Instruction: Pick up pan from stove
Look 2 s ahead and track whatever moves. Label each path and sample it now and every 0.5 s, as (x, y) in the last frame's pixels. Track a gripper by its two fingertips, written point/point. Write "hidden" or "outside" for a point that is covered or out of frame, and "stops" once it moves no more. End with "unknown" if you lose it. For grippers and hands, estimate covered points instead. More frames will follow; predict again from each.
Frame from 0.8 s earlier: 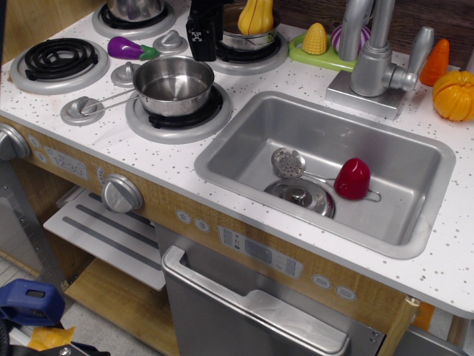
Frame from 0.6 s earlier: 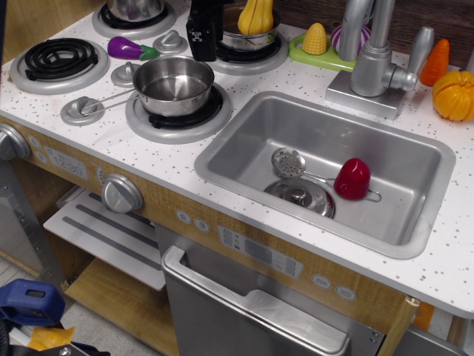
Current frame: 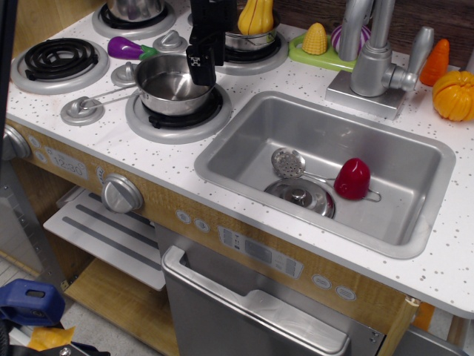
small steel pan with wire handle: (173, 85) (175, 91) (178, 92) (181, 94) (183, 95)
black gripper: (202, 85)/(211, 68) (194, 81)/(204, 65) (195, 81)/(202, 70) (196, 82)/(200, 74) (196, 82)/(199, 77)

